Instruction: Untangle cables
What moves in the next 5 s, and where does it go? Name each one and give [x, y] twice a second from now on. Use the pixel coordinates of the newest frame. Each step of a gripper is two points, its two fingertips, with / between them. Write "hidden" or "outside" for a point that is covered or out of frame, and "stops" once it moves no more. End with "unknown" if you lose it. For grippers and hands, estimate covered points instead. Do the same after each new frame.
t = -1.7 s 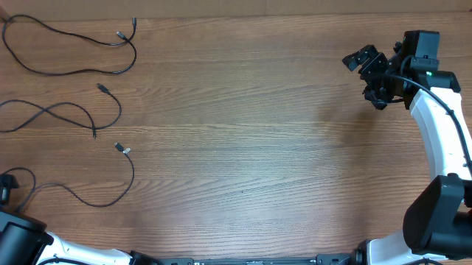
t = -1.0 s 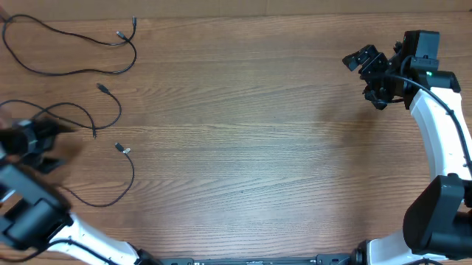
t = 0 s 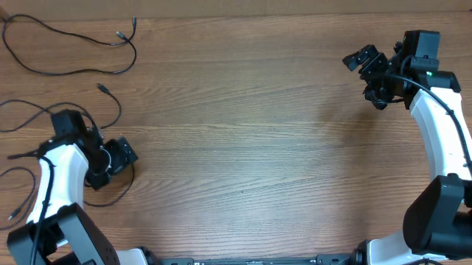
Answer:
black cable with white tag: [62, 188] [62, 188] [62, 188] [49, 194] stops
robot's left gripper: [111, 178]/[136, 159] [125, 181]/[145, 172] [132, 178]/[132, 178] [93, 174]/[93, 174] [68, 187]/[71, 181] [64, 192]/[78, 163] [105, 152]/[127, 128] [117, 133]/[158, 128] [118, 133]/[158, 127] [125, 132]/[162, 124] [135, 138]/[168, 127]
robot's right gripper: [346, 62]/[365, 89] [346, 62]/[365, 89] [346, 62]/[365, 89] [346, 62]/[365, 89] [346, 62]/[365, 89] [346, 62]/[365, 89] [346, 62]/[365, 89] [342, 65]/[361, 92] [348, 85]/[378, 104] [351, 146]/[387, 155] [350, 168]/[386, 181]

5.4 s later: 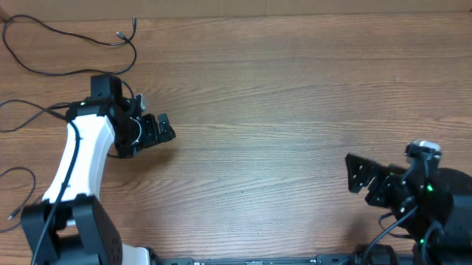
robot's right gripper: [350, 157]/[388, 166] [341, 180]/[377, 184] [339, 187]/[374, 192] [339, 188]/[375, 192] [355, 155]/[398, 152] [344, 150]/[386, 143] [336, 151]/[376, 145] [340, 150]/[380, 146] stops

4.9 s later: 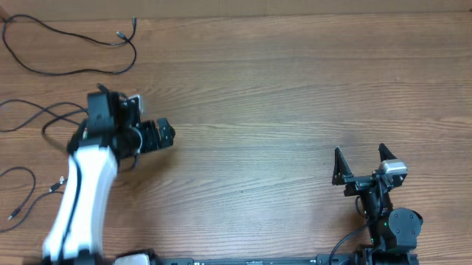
robot's left gripper: [142, 143]/[173, 133] [131, 156]/[170, 158] [153, 149]/[191, 164] [121, 148]/[164, 149] [112, 160]/[152, 153] stops

